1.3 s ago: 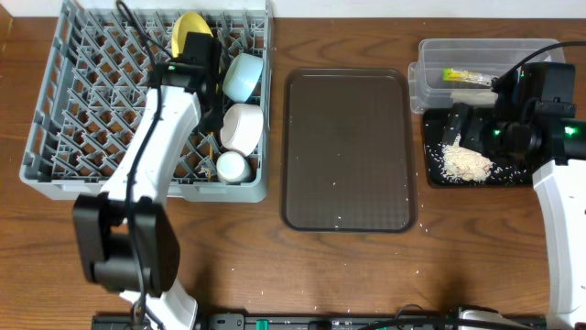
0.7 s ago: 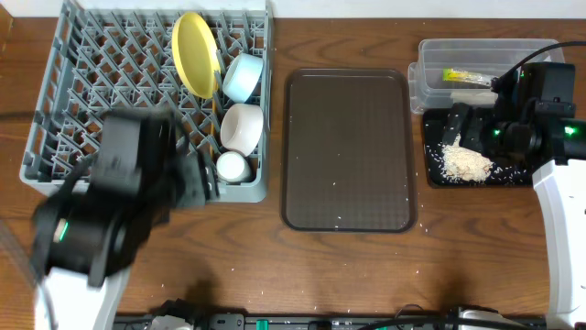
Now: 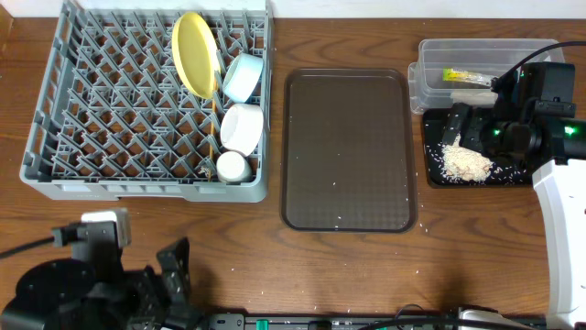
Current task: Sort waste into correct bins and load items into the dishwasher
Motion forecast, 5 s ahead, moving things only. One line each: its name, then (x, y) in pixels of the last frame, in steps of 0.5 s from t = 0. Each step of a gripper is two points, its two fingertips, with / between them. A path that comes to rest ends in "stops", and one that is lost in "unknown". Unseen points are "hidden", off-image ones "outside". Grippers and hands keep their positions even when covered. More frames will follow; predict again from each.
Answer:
robot's left gripper: (122, 235)/(185, 231) (127, 163)/(188, 165) (140, 175)/(194, 174) (148, 186)/(199, 185) stops
robot's right gripper: (440, 125)/(485, 142) (440, 125)/(485, 142) (440, 126)/(485, 143) (440, 126)/(485, 143) (440, 126)/(485, 143) (440, 125)/(485, 142) (440, 125)/(485, 142) (468, 106)/(524, 117) (432, 179)/(486, 170) (408, 195)/(457, 182) (409, 196)/(458, 183)

